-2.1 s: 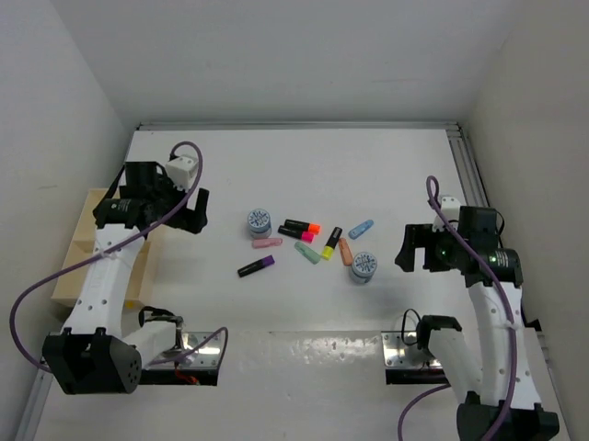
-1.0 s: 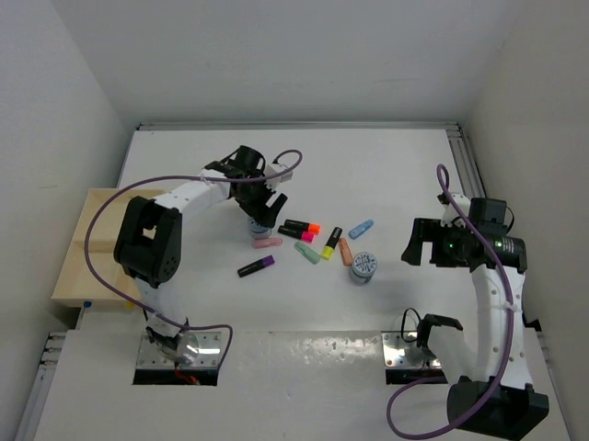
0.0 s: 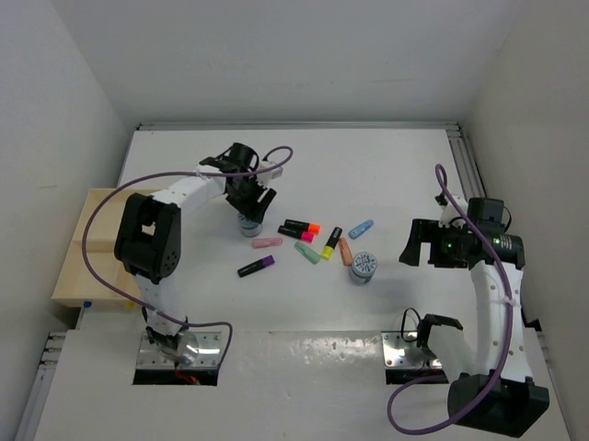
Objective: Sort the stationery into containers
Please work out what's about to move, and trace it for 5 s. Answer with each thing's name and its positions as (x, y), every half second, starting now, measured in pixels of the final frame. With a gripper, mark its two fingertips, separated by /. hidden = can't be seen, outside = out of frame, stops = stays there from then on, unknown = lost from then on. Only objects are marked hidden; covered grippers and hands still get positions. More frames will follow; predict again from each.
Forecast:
blue patterned jar: (250, 220) (187, 172) (118, 194) (116, 211) (123, 216) stops
blue patterned jar: (363, 267) (363, 267) (363, 267) (363, 267) (363, 267) (363, 267) (363, 267) (361, 267) (334, 238) (280, 208) (252, 221)
robot's left gripper: (245, 208)/(260, 220) (184, 160)/(204, 167) (106, 184)/(130, 184) (103, 213)/(126, 212) (110, 204)/(135, 202) (110, 183)/(140, 183) (123, 167)/(153, 169) (126, 179)/(156, 180) (128, 182)/(158, 183) (133, 186)/(162, 188) (136, 200)/(166, 203)
robot's right gripper: (401, 257)/(432, 259) (398, 254)/(427, 256) (394, 254)/(422, 257) (394, 253)/(422, 257) (391, 257)/(417, 254) (375, 272)/(397, 256) (363, 274)/(382, 253) (361, 275)/(372, 260) (350, 257)/(360, 242) (264, 199)/(273, 184) (246, 225)/(255, 209)

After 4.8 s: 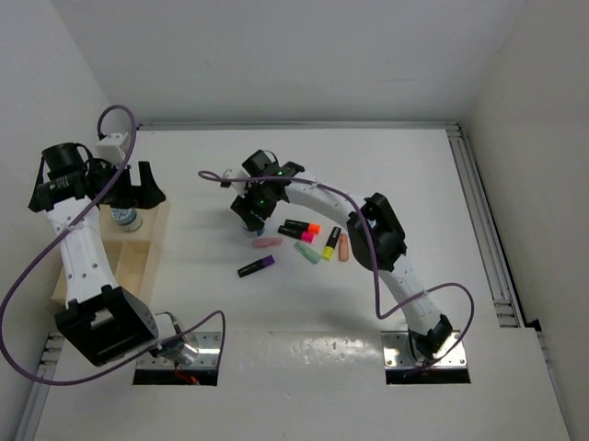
blue patterned jar: (126, 216) (126, 216) hidden (126, 216) (126, 216) (126, 216) hidden (126, 216) (126, 216) (117, 218) (114, 219)
blue patterned jar: (254, 221) (248, 221) (246, 221) (246, 221) (245, 221) (242, 220) (217, 207) (152, 192) (142, 199) (129, 203) (134, 212)
robot's left gripper: (133, 194)/(163, 196) (142, 201)/(171, 206) (219, 206)/(240, 219) (241, 204)/(262, 218) (237, 206)/(258, 220) (237, 209)/(253, 219) (214, 202)/(232, 210) (141, 179)/(162, 181) (131, 193)/(149, 190) (116, 195)/(137, 193) (131, 209)/(151, 208)
robot's right gripper: (252, 225)/(260, 211) (246, 219)/(262, 197) (345, 197)/(372, 185) (376, 220)/(405, 215) (379, 221)/(407, 218) (376, 224)/(404, 220) (374, 224)/(401, 220) (363, 220)/(389, 215) stops

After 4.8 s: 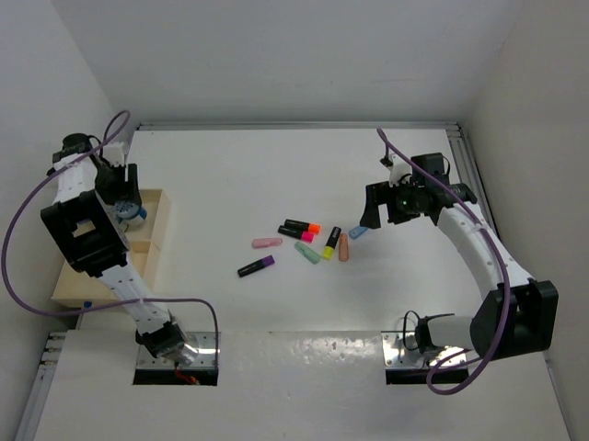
blue patterned jar: (130, 211) (144, 215) hidden hidden (148, 218) stops
black highlighter with purple cap: (256, 266) (256, 266) (256, 266) (256, 266) (257, 266) (257, 263) (210, 225) hidden hidden hidden hidden
robot's left gripper: (120, 203)/(140, 202) (133, 205)/(158, 205) (151, 166)/(176, 174) (250, 238)/(255, 246) (254, 263)/(259, 272) (255, 258)/(260, 267) (223, 210)/(230, 216) (125, 229)/(135, 231) (92, 265)/(102, 265) (92, 274)/(106, 274) (77, 254)/(108, 255)
robot's right gripper: (361, 222)/(387, 216) (362, 223)/(387, 216) (364, 229)/(389, 222) (375, 242)/(400, 238) (378, 243)/(404, 240) (378, 243)/(404, 240) (371, 237)/(393, 233) (339, 214)/(354, 207) (321, 220)/(335, 211) (315, 227)/(326, 216) (316, 227)/(322, 217)

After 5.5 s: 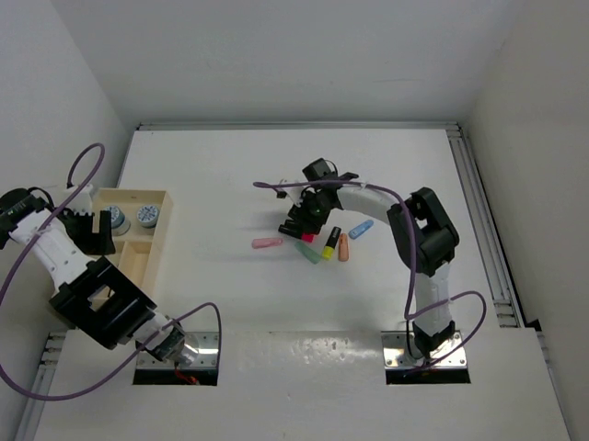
black highlighter with orange cap: (302, 226) (306, 228) (302, 222) (306, 227) (310, 234) hidden hidden (169, 191) hidden hidden (109, 273)
robot's left gripper: (83, 248)/(113, 250) (112, 222)/(137, 236) (176, 201)/(186, 227) (259, 201)/(257, 224) (298, 218)/(293, 241) (305, 226)/(300, 243) (285, 221)/(284, 227) (163, 197)/(168, 200) (104, 259)/(110, 260) (85, 279)/(91, 279) (76, 263)/(98, 264)
robot's right gripper: (307, 230)/(312, 219) (311, 227)/(312, 223) (306, 217)/(308, 214) (314, 235)/(316, 233) (314, 241)/(316, 239) (313, 243)/(315, 241) (308, 224)/(317, 221) (320, 213)/(328, 209) (316, 224)/(323, 218) (317, 224)/(325, 217) (315, 230)/(322, 222)

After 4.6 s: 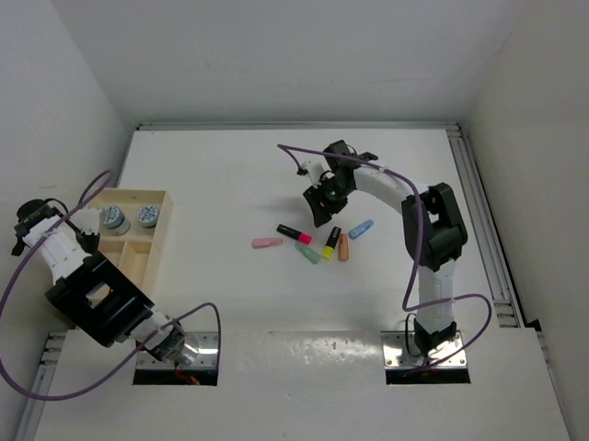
black highlighter with pink cap: (294, 233) (294, 233) (294, 233) (294, 233) (297, 232) (296, 234) (295, 235) hidden hidden (184, 181) (159, 190)
robot's left gripper: (86, 275)/(92, 276) (73, 254)/(95, 256) (77, 238)/(100, 241) (79, 234)/(102, 236) (114, 212)/(131, 221) (223, 210)/(226, 230) (276, 219)/(272, 242) (292, 218)/(286, 242) (291, 228)/(288, 237) (241, 196)/(243, 202) (147, 196)/(153, 197)
robot's right gripper: (317, 224)/(325, 217) (314, 230)/(321, 222) (305, 235)/(312, 225) (302, 239)/(308, 230) (308, 239)/(311, 235) (302, 233)/(304, 230) (303, 246)/(306, 245) (301, 248)/(303, 247) (298, 244)/(300, 243) (323, 213)/(328, 212) (326, 231)/(334, 232)

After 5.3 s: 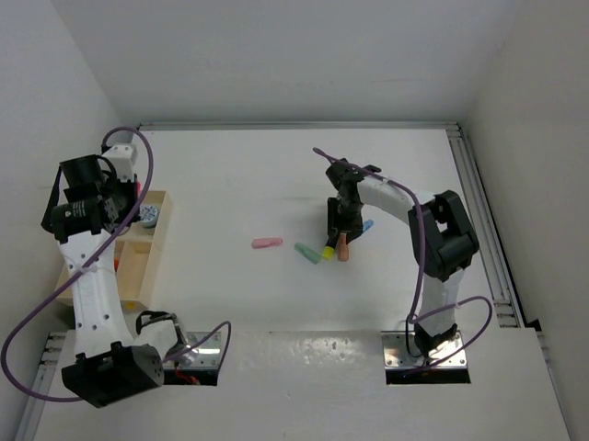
black highlighter with pink cap: (135, 199) (124, 207) hidden (107, 233) (92, 261) (92, 264) (95, 271) (95, 274) hidden hidden hidden
black highlighter with yellow cap: (331, 243) (331, 243) (331, 243) (332, 242) (332, 238) (333, 229) (330, 225) (316, 228) (302, 244) (301, 251) (303, 255)
robot's left gripper: (131, 208)/(137, 208) (121, 220)/(127, 219) (119, 223)/(125, 222) (106, 240)/(111, 240) (90, 267)/(95, 268) (87, 268)/(92, 268) (82, 266)/(100, 266) (120, 198)/(132, 213) (205, 195)/(207, 212) (272, 213)/(268, 229) (292, 229)/(284, 247)
robot's right gripper: (333, 241)/(345, 242) (330, 239)/(341, 241) (328, 243)/(340, 244) (331, 243)/(336, 243) (331, 237)/(336, 236) (331, 228)/(336, 226) (330, 223)/(334, 221) (311, 231)/(315, 230) (296, 247)/(298, 246) (300, 256)/(302, 256) (300, 256)/(302, 256)

